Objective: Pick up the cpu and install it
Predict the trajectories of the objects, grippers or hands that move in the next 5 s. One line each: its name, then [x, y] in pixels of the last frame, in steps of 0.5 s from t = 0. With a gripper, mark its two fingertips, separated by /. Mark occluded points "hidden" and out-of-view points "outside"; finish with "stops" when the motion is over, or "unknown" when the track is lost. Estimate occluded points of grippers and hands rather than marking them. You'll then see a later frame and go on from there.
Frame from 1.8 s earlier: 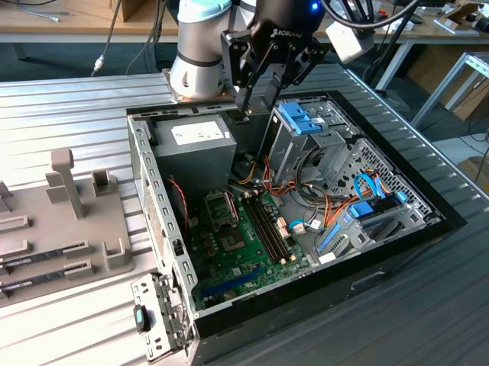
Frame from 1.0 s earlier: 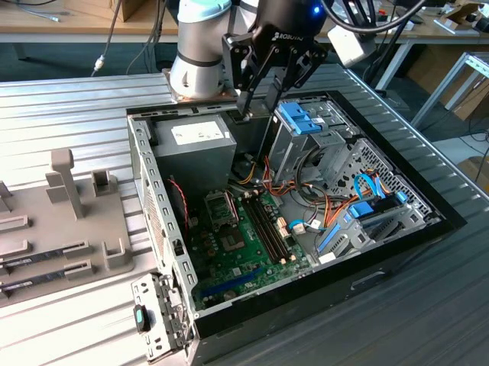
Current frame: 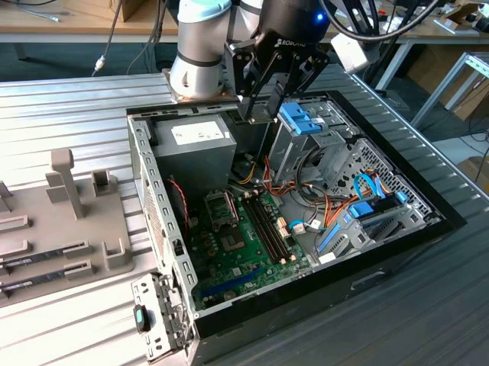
square CPU chip: [261, 117] [261, 121] [263, 124] [264, 128] [265, 132] [266, 136] [267, 140] [267, 142] [268, 144] [268, 147] [269, 149]
gripper: [269, 114]/[246, 116] [270, 117]/[247, 119] [271, 120]/[248, 122] [272, 123]/[249, 124] [273, 126]/[250, 128] [275, 133]/[252, 135] [276, 136]/[252, 138] [277, 139]/[253, 141] [277, 140]/[254, 143] [278, 142]/[254, 144] [278, 144]/[255, 147]

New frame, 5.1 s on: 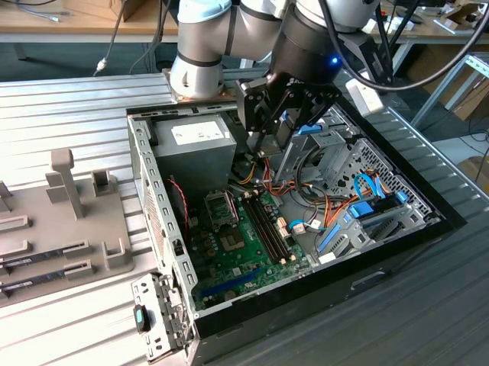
square CPU chip: [269, 149] [269, 151] [270, 153] [270, 155] [271, 157] [271, 158] [272, 160] [272, 162] [272, 164] stops
gripper: [278, 144]/[255, 147] [279, 147]/[255, 149] [279, 149]/[255, 151] [279, 150]/[256, 153] [279, 152]/[256, 155] [280, 154]/[256, 157] [280, 156]/[257, 159] [280, 157]/[257, 160] [281, 159]/[257, 163] stops

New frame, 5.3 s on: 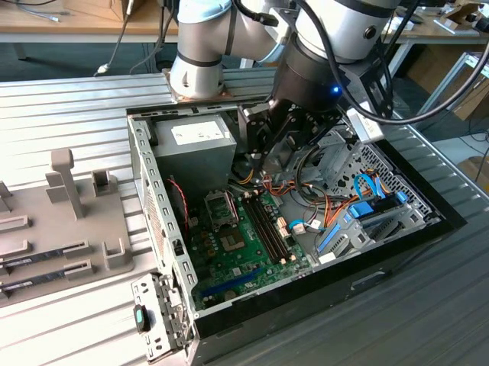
square CPU chip: [273, 169] [273, 170] [272, 171] [272, 172] [272, 174] [272, 175] [271, 176] [271, 177] stops
gripper: [280, 163]/[256, 166] [279, 165]/[256, 168] [279, 166]/[256, 169] [279, 167]/[256, 170] [279, 168]/[256, 172] [278, 170]/[256, 173] [278, 171]/[255, 174] [278, 172]/[255, 175] stops

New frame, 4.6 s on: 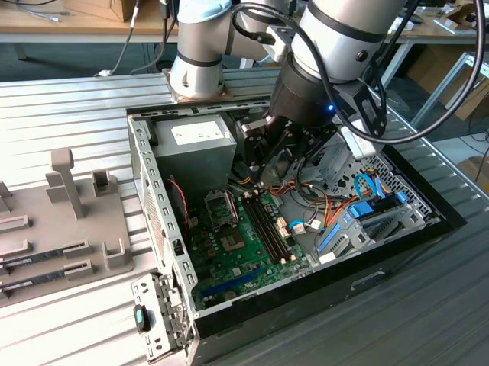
square CPU chip: [270, 179] [270, 180] [270, 181] [270, 182] [269, 183] [269, 184] [269, 185] [268, 186] stops
gripper: [277, 174]/[255, 177] [277, 175]/[255, 178] [277, 176]/[254, 179] [277, 177]/[254, 181] [276, 178]/[254, 181] [276, 179]/[254, 183] [276, 180]/[254, 184] [276, 182]/[254, 185] stops

